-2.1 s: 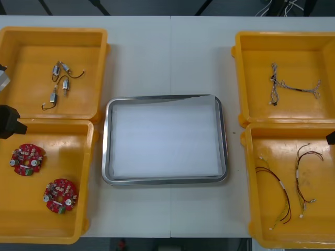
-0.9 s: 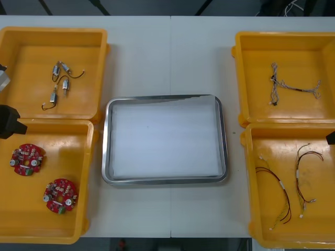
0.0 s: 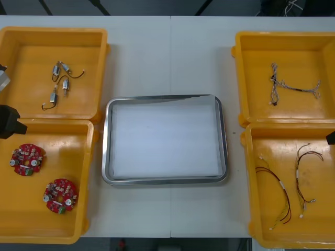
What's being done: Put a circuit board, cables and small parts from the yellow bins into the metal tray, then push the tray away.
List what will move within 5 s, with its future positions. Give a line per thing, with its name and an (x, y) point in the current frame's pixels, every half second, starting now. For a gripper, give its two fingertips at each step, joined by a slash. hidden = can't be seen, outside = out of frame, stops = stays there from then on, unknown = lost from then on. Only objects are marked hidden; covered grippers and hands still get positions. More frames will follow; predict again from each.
red, black and yellow cable: (305, 177) (305, 177) (305, 177) (305, 177) (305, 177) (305, 177) (305, 177) (305, 177) (306, 177) (307, 175) (326, 170)
robot's left gripper: (25, 131)/(7, 129) (25, 131)/(7, 129) (25, 131)/(7, 129) (17, 140)/outside (10, 139)/outside (16, 137)/outside (22, 139)/(3, 147) (29, 149)/(11, 155) (39, 157)/(22, 161) (46, 162)/(29, 166) (47, 161)/(31, 166)
robot's right gripper: (327, 142)/outside (327, 142)/outside (327, 142)/outside (324, 151)/outside (312, 161)/(331, 162) (302, 171)/(319, 171) (291, 178)/(308, 178) (288, 179)/(304, 179) (297, 179)/(297, 179) (306, 179)/(306, 179) (322, 169)/(323, 169)

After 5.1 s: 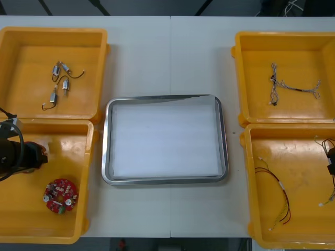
red circuit board: (30, 157) (29, 154) (28, 154) (28, 154) (29, 154) (31, 154) (31, 155) (26, 152) (15, 140) (13, 134) (42, 130)
red, black and yellow cable: (329, 168) (319, 145) (316, 138) (315, 135) stops
robot's left gripper: (47, 160)/(31, 164) (44, 158)/(28, 161) (40, 161)/(23, 164) (43, 158)/(26, 159) (46, 157)/(30, 158) (43, 160)/(38, 160) (43, 160)/(38, 160) (39, 161)/(34, 160) (28, 145)/(22, 145) (26, 142)/(20, 141) (55, 133)/(49, 133)
robot's right gripper: (329, 171)/(329, 171) (321, 145)/(322, 145) (316, 138)/(316, 138) stops

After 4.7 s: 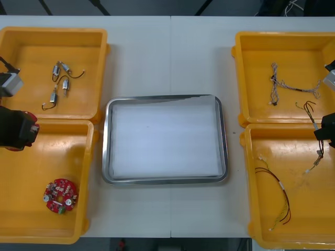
red circuit board: (19, 131) (57, 130) (92, 134) hidden hidden hidden hidden hidden (136, 155) stops
red, black and yellow cable: (314, 134) (314, 134) (314, 134) (314, 134) (314, 134) (314, 134) (314, 134) (314, 134) (314, 134) (306, 136) (268, 141)
robot's left gripper: (33, 139)/(27, 138) (73, 133)/(68, 135) (104, 141)/(99, 141) (131, 148)/(125, 148) (142, 152)/(137, 153) (149, 157)/(144, 157) (153, 156)/(142, 158) (154, 150)/(136, 152) (126, 119)/(107, 123) (78, 82)/(58, 92) (47, 61)/(27, 68)
robot's right gripper: (315, 136)/(316, 136) (315, 136)/(316, 136) (315, 136)/(316, 136) (315, 136)/(315, 136) (315, 136)/(315, 136) (315, 136)/(315, 136) (315, 136)/(315, 136) (315, 136)/(315, 136) (315, 136)/(315, 136) (312, 139)/(312, 139) (271, 142)/(271, 141)

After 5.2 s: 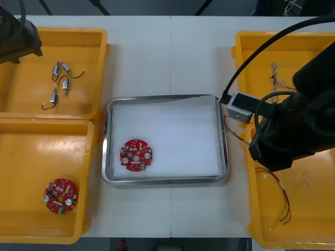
red, black and yellow cable: (247, 143) (222, 152) (197, 154) (191, 156) (185, 157) stops
small silver motor with wire: (56, 71) (56, 71) (56, 71) (56, 71) (56, 71) (56, 71) (56, 71) (56, 71) (55, 71) (54, 70) (46, 60)
robot's left gripper: (40, 55)/(20, 62) (30, 51)/(10, 54) (42, 43)/(25, 49) (52, 51)/(36, 55) (57, 60)/(42, 64) (61, 66)/(46, 69) (61, 69)/(47, 72) (64, 71)/(49, 73) (61, 72)/(51, 74) (59, 71)/(55, 72) (50, 63)/(46, 64)
robot's right gripper: (253, 148)/(253, 148) (225, 154)/(225, 154) (200, 152)/(200, 152) (192, 157)/(192, 157) (191, 166)/(188, 155) (194, 170)/(190, 153) (217, 138)/(221, 121) (259, 108)/(273, 99) (293, 92)/(311, 87) (312, 88)/(323, 78) (308, 91)/(316, 79)

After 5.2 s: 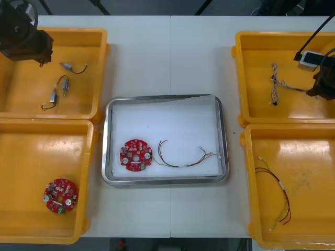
small silver motor with wire: (42, 56) (59, 55) (71, 70) (94, 91) (117, 112) (124, 121) (127, 125) stops
grey twisted cable bundle: (297, 88) (297, 88) (297, 88) (297, 88) (297, 88) (297, 89) (299, 88) (304, 84) (309, 81) (297, 77) (258, 72)
robot's left gripper: (50, 62)/(46, 62) (66, 61)/(61, 62) (77, 74)/(72, 75) (107, 96)/(102, 98) (120, 116)/(116, 117) (127, 119)/(122, 120) (128, 123)/(124, 124) (132, 122)/(121, 124) (131, 121)/(113, 124) (93, 83)/(73, 90) (55, 71)/(36, 74)
robot's right gripper: (307, 94)/(313, 80) (311, 97)/(316, 83) (301, 94)/(307, 81) (296, 95)/(302, 83) (297, 96)/(304, 85) (296, 101)/(303, 91) (295, 99)/(300, 94) (298, 95)/(298, 95) (312, 97)/(313, 97) (323, 77)/(323, 76) (280, 71)/(280, 71)

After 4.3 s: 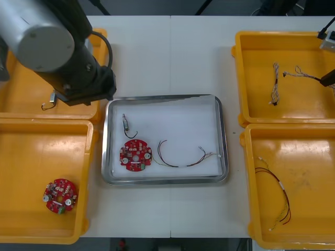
small silver motor with wire: (52, 100) (52, 100) (52, 100) (52, 100) (52, 100) (52, 100) (52, 100) (52, 100) (52, 100) (52, 100) (48, 88)
grey twisted cable bundle: (312, 78) (273, 74) (233, 76) (194, 106) (188, 123) (185, 124) stops
robot's left gripper: (112, 100)/(93, 105) (67, 73)/(48, 80) (42, 69)/(23, 73) (40, 75)/(22, 76) (43, 80)/(26, 81) (45, 86)/(28, 87) (57, 92)/(42, 93) (60, 97)/(45, 97) (62, 100)/(47, 101) (58, 101)/(54, 102) (57, 95)/(53, 96)
robot's right gripper: (319, 86)/(319, 85) (307, 69)/(307, 69) (236, 77)/(236, 77) (198, 109)/(198, 108) (192, 125)/(192, 125) (190, 123)/(190, 123) (190, 136)/(189, 121) (211, 116)/(215, 100) (258, 95)/(269, 84) (301, 98)/(319, 94) (320, 116)/outside

